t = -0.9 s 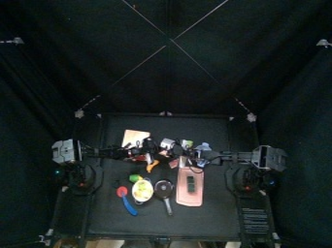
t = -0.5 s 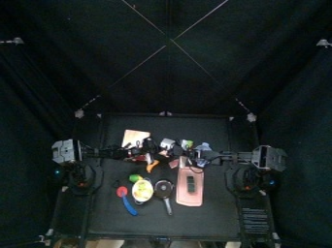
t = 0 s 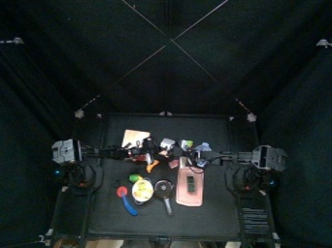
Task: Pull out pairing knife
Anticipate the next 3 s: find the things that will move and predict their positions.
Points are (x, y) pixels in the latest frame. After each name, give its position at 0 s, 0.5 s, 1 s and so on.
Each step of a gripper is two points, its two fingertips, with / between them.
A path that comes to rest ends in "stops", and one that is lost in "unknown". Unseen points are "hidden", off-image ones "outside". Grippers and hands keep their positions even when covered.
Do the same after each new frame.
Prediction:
robot's right gripper: (167, 160)/(168, 154) (167, 161)/(168, 155) (166, 160)/(166, 154) (165, 159)/(165, 154) (164, 160)/(164, 156) (163, 161)/(163, 157) (163, 165)/(163, 161)

